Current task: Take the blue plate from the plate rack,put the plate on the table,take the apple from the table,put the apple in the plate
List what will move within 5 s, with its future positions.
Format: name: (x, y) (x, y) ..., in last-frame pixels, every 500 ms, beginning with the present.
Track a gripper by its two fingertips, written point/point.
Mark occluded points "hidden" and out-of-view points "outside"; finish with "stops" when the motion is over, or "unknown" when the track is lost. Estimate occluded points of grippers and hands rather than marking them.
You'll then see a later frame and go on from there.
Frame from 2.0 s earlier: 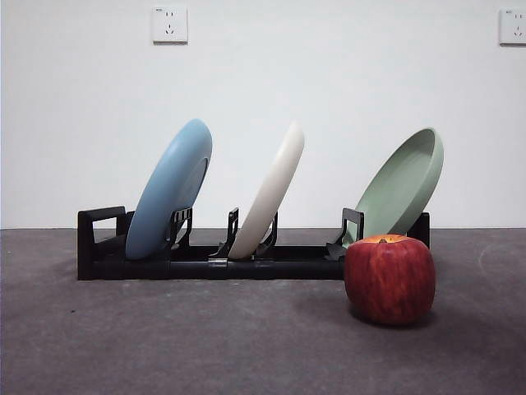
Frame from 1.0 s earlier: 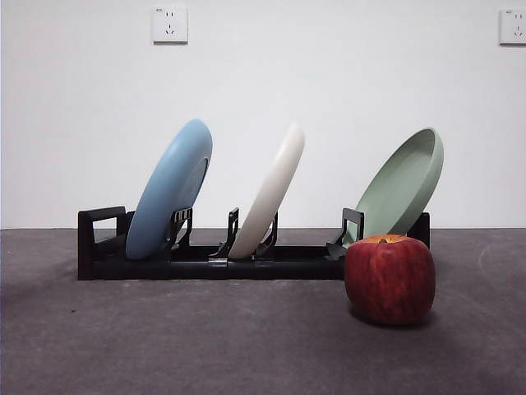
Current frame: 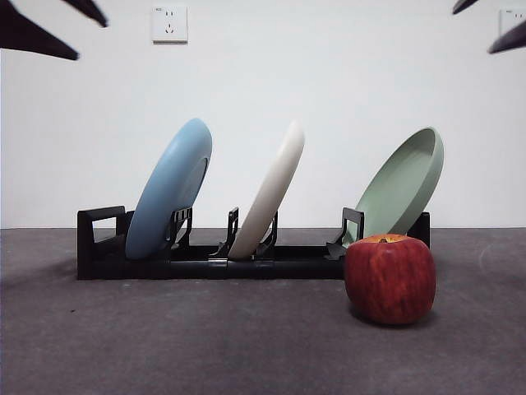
blue plate: (169, 189) (169, 189) (169, 189) (170, 188) (174, 147) (149, 39) (105, 15) (129, 149) (162, 277) (176, 311) (182, 309)
left black gripper: (78, 57)/(106, 25) (138, 97)/(169, 75) (167, 131)/(202, 117) (184, 137)/(206, 135) (196, 93)/(207, 98) outside outside (201, 155)/(206, 167) (229, 285)/(234, 299) (249, 331)/(256, 349) outside
right black gripper: (454, 12)/(489, 52) (448, 9)/(491, 57) (446, 7)/(492, 58) (446, 7)/(492, 58) (446, 7)/(492, 58) (448, 11)/(494, 62) (450, 21)/(498, 71) (454, 29)/(504, 79) (455, 31)/(505, 81) (428, 46)/(486, 96) (369, 115)/(446, 152)

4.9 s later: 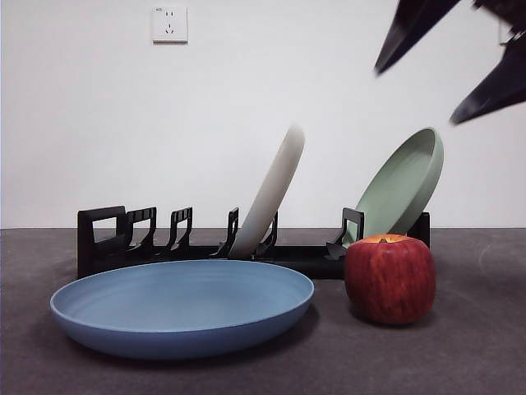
red apple: (390, 279) (390, 279) (384, 271) (214, 160) (203, 267) (192, 272) stops
left black gripper: outside outside outside outside outside outside outside outside (69, 30)/(74, 24) (79, 101)/(86, 93) (77, 78)/(84, 69)
right black gripper: (377, 72)/(452, 122) (339, 275)/(423, 265) (341, 291)/(418, 274) (165, 167)/(244, 183) (157, 285)/(238, 274) (144, 282)/(235, 279) (214, 87)/(294, 115) outside (445, 13)/(450, 20) (430, 115)/(436, 122) (432, 156)/(439, 165)

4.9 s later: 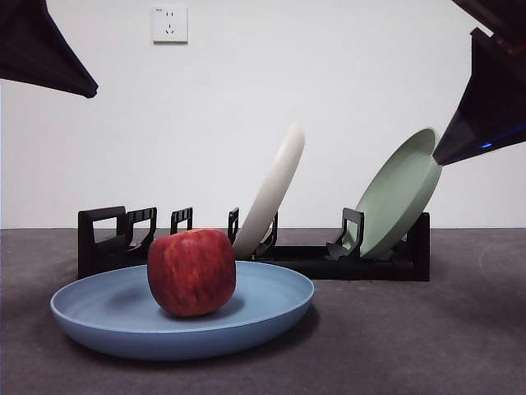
left black gripper: (90, 97)/(97, 87) (26, 3)/(33, 0) outside outside outside outside outside outside outside outside outside

